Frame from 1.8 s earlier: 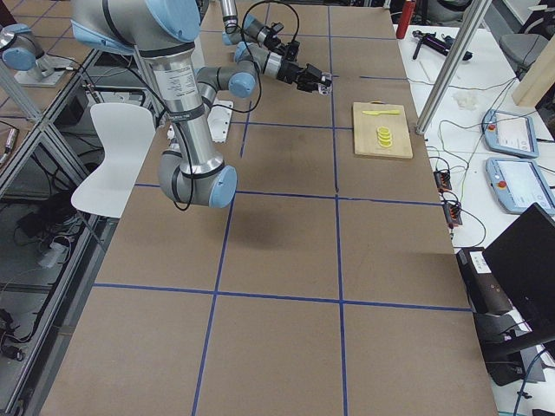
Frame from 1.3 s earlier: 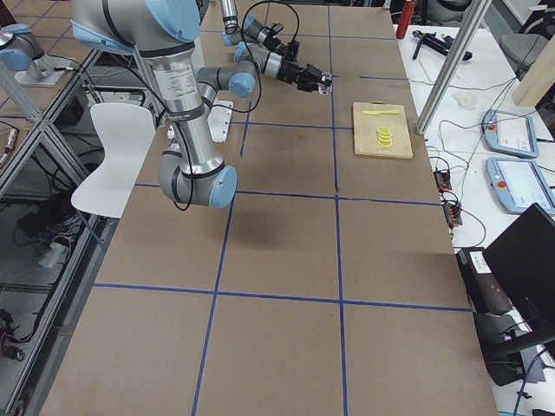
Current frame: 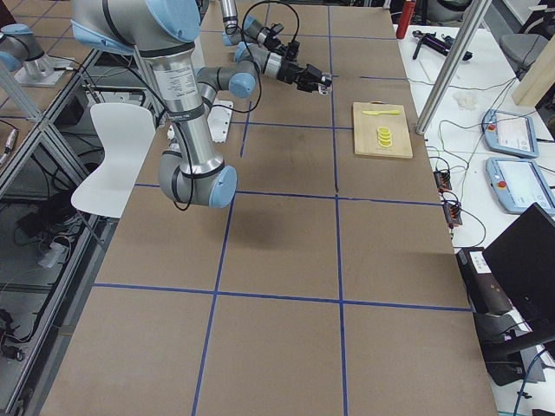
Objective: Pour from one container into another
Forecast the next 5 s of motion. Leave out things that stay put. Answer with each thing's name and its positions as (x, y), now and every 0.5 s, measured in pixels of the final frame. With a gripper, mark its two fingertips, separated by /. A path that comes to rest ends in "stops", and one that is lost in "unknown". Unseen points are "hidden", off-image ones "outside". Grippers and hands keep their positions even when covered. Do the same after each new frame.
robot's left gripper: (293, 66)/(291, 68) (293, 66)/(291, 68) (294, 64)/(289, 69) (295, 60)/(286, 67) (297, 53)/(289, 60) (299, 49)/(291, 56) (304, 42)/(295, 49) (320, 30)/(310, 38) (335, 11)/(326, 22) outside/(332, 11) outside/(331, 12)

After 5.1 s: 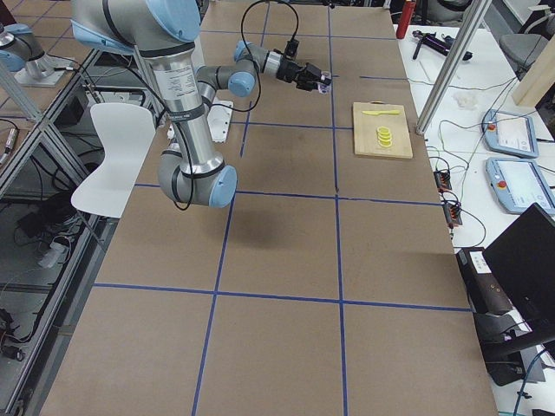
clear glass cup: (324, 82) (324, 82) (324, 82) (323, 87) (321, 97) (318, 115) (314, 135) (308, 152) (301, 163) (296, 174) (291, 184)
robot's left gripper: (335, 0)/(330, 12) (321, 4)/(318, 13) outside/(312, 3) stops
robot's right gripper: (326, 90)/(330, 84) (326, 90)/(330, 84) (325, 90)/(330, 84) (324, 90)/(328, 85) (323, 100)/(327, 96) (320, 122)/(324, 121) (317, 138)/(320, 140) (311, 152)/(312, 158) (306, 170)/(306, 177) (301, 180)/(301, 188) (295, 181)/(295, 190)

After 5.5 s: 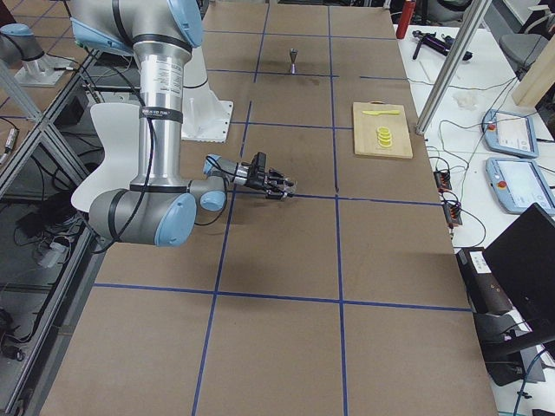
robot's right gripper: (293, 186)/(293, 195) (292, 192)/(292, 200) (291, 194)/(291, 203) (290, 192)/(289, 206) (290, 190)/(289, 206) (291, 172)/(291, 189) (295, 170)/(295, 187) (313, 189)/(315, 208) (312, 226)/(316, 249) (289, 252)/(290, 281) (269, 271)/(268, 301)

